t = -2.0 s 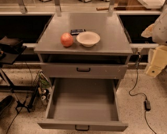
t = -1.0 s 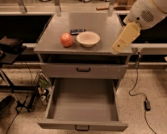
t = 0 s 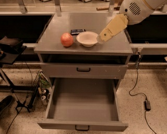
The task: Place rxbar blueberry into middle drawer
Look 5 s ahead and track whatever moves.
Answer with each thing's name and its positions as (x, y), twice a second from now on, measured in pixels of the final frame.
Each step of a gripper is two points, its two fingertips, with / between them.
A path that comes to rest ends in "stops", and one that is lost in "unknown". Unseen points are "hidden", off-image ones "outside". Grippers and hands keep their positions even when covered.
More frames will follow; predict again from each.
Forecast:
robot gripper with yellow fingers: (99, 41)/(119, 18) (91, 33)/(117, 19) (82, 25)/(115, 20) (78, 23)/(113, 17) (74, 21)/(110, 17) (71, 20)/(106, 18) (63, 18)/(98, 19) (60, 18)/(93, 21) (59, 18)/(92, 22) (61, 18)/(92, 27) (63, 16)/(91, 30)

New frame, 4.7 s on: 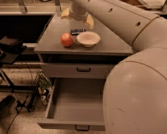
robot gripper with yellow fingers: (62, 18)/(92, 29) (64, 15)/(91, 29) (65, 13)/(92, 25) (65, 16)/(92, 21) (65, 20)/(91, 21) (64, 23)/(89, 22) (65, 24)/(89, 24) (66, 27)/(89, 26) (66, 28)/(89, 27) (65, 30)/(88, 29) (65, 33)/(88, 31)

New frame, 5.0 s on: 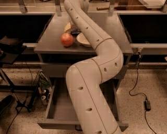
dark blue rxbar blueberry wrapper: (78, 32) (78, 32) (79, 32) (79, 32) (79, 31) (80, 31) (83, 28) (84, 26) (84, 25) (87, 22) (91, 20)
robot gripper with yellow fingers: (65, 33)/(88, 31) (68, 33)/(87, 31) (72, 31)/(85, 31) (74, 30)/(82, 30) (75, 30)/(80, 30) (76, 29)/(81, 29) (80, 26)/(84, 25) (80, 23)/(84, 22) (80, 20)/(84, 20) (83, 17)/(87, 16) (87, 14)/(91, 14)

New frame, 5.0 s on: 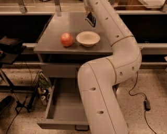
dark blue rxbar blueberry wrapper: (91, 20) (91, 28) (92, 32) stops
robot gripper with yellow fingers: (87, 14)/(91, 14) (91, 12)/(95, 12) (95, 12)/(98, 12) (96, 13)/(99, 13) (93, 18)/(96, 18) (90, 22)/(94, 21) (88, 24)/(92, 24) (84, 26)/(97, 25) (79, 26)/(103, 25) (77, 27)/(104, 26) (78, 30)/(102, 29)

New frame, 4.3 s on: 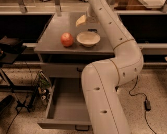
dark blue rxbar blueberry wrapper: (92, 32) (92, 32) (92, 32) (91, 32) (89, 32) (88, 28) (88, 25) (90, 21) (92, 19) (93, 16) (93, 16)
robot gripper with yellow fingers: (77, 26)/(105, 26) (78, 29)/(103, 28) (79, 31)/(100, 31) (82, 33)/(97, 32) (84, 32)/(93, 32) (83, 30)/(92, 29) (84, 25)/(92, 24) (85, 20)/(94, 19) (87, 18)/(96, 16) (89, 15)/(98, 14) (88, 15)/(98, 14)

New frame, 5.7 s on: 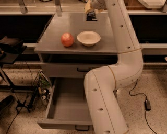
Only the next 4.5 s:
dark blue rxbar blueberry wrapper: (91, 15) (87, 15) (79, 19) (75, 19) (73, 17) (68, 13) (63, 12) (55, 14) (46, 20) (45, 24)
robot gripper with yellow fingers: (86, 13)/(96, 13) (82, 14)/(92, 12) (74, 18)/(83, 16) (70, 19)/(78, 17) (68, 16)/(76, 14) (63, 13)/(71, 11) (58, 11)/(65, 9) (50, 13)/(57, 11) (41, 19)/(48, 17) (40, 24)/(47, 21)

